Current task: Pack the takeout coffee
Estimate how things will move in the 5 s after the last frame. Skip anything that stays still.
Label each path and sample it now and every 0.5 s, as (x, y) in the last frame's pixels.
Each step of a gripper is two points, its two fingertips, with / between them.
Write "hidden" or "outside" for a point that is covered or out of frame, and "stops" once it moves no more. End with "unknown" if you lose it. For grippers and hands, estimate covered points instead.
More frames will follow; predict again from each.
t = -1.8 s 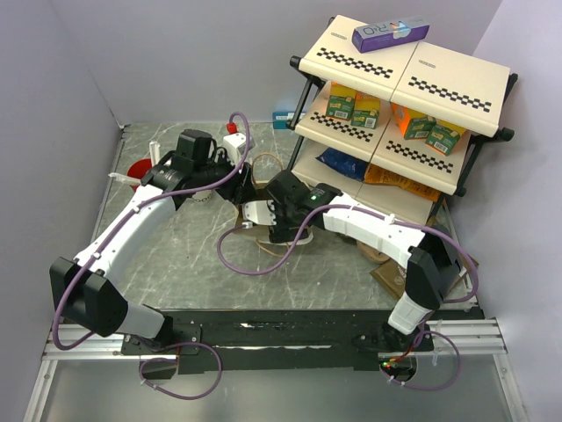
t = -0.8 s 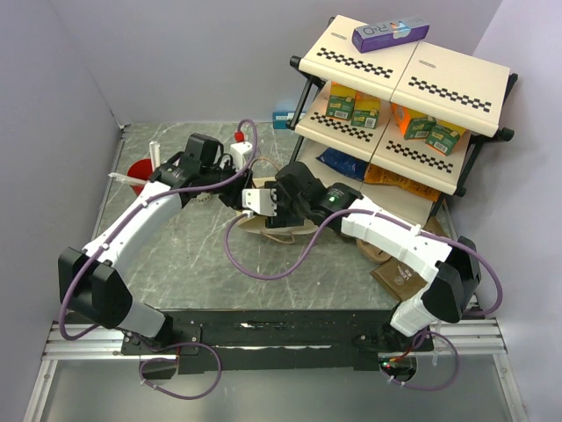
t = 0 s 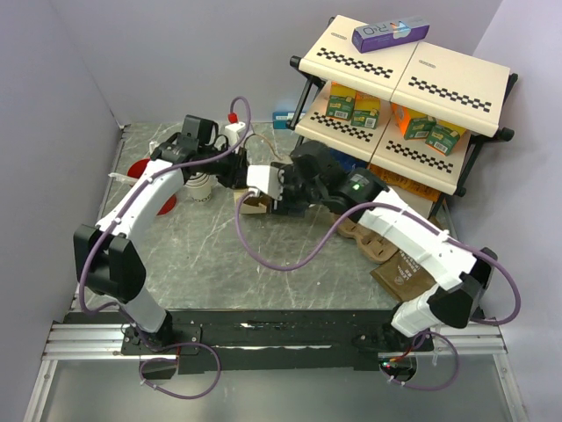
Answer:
brown paper bag: (271, 189) (271, 185) (272, 185) (272, 185) (269, 192) (268, 205) (260, 224) (261, 230) stops
robot's left gripper: (255, 186)/(256, 187) (254, 180)/(255, 181) (254, 178)/(256, 179) (252, 176)/(255, 178) (241, 162)/(254, 171) (242, 158)/(255, 171) (220, 144)/(239, 164) (167, 139)/(194, 152) (132, 146)/(159, 153) (135, 177)/(156, 182) (143, 180)/(155, 183)
robot's right gripper: (281, 205)/(283, 181) (298, 203)/(300, 178) (297, 221)/(295, 201) (290, 210)/(290, 210) (289, 212)/(289, 212) (290, 215)/(290, 215) (287, 211)/(287, 211) (290, 223)/(289, 202) (318, 201)/(325, 171) (311, 191)/(321, 164) (308, 192)/(317, 165)

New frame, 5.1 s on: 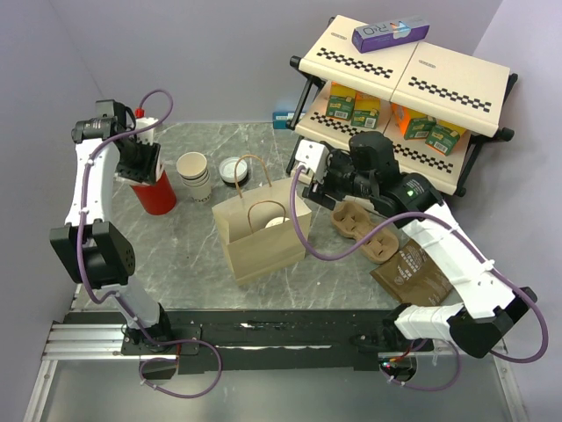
red cup: (153, 187) (153, 187) (166, 188) stops
white wrapped straw: (155, 165) (157, 165) (155, 164) (148, 163) (183, 144) (254, 190) (248, 195) (248, 206) (247, 213) (245, 216) (243, 215)
white wrapped straw: (133, 180) (134, 180) (147, 179) (147, 179) (147, 178) hidden hidden hidden hidden hidden (147, 178)
white wrapped straw: (161, 174) (160, 172) (174, 171) (174, 171) (174, 171) hidden hidden hidden hidden hidden hidden
robot's left gripper: (144, 181)/(155, 183) (148, 183)/(151, 184) (146, 183)/(146, 183) (134, 170)/(134, 170) (151, 151)/(151, 151) (209, 193)/(209, 193) (213, 198)/(213, 198) (220, 202)/(220, 203) (238, 188)/(239, 212) (168, 142)/(195, 169) (196, 169)/(211, 187)
robot's right gripper: (308, 192)/(317, 165) (306, 190)/(315, 163) (300, 186)/(309, 159) (295, 178)/(304, 151) (299, 160)/(313, 136) (314, 150)/(333, 131) (313, 158)/(331, 139) (311, 160)/(329, 141) (310, 162)/(328, 144) (309, 163)/(331, 140) (311, 148)/(336, 127)

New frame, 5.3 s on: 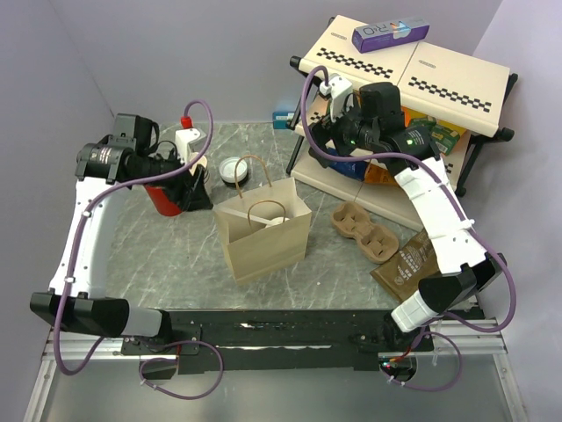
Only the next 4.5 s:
robot's left gripper: (201, 191)/(213, 205) (209, 202)/(214, 207) (215, 200)/(215, 200) (223, 207)/(223, 207) (226, 188)/(232, 210) (166, 139)/(198, 158) (128, 106)/(167, 110) (107, 91)/(148, 90) stops
robot's right gripper: (310, 151)/(335, 131) (309, 154)/(333, 133) (309, 157)/(332, 137) (308, 157)/(332, 137) (309, 158)/(332, 138) (315, 141)/(344, 125) (326, 109)/(360, 96) (342, 77)/(382, 66) stops

